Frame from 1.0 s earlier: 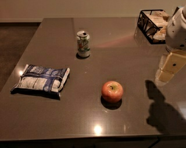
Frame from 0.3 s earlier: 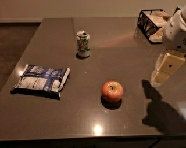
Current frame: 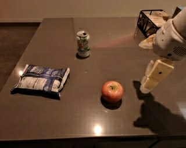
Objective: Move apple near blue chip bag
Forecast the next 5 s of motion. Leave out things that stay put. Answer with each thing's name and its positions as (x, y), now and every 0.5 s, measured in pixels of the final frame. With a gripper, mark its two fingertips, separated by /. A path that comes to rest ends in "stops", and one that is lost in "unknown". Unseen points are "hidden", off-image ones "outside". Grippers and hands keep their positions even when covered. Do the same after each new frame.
red apple: (112, 92) (112, 92) (112, 92) (112, 91) (112, 89) (109, 86) (101, 76) (94, 71) (86, 75) (80, 77) (76, 80)
robot gripper: (144, 91)/(139, 45) (129, 104)/(123, 57) (120, 115)/(113, 67) (117, 110)/(112, 71) (114, 105)/(110, 76) (109, 98)/(107, 76) (101, 88)/(99, 67) (92, 82)/(92, 63) (84, 85)/(85, 66) (78, 88)/(79, 69) (74, 90)/(75, 71)

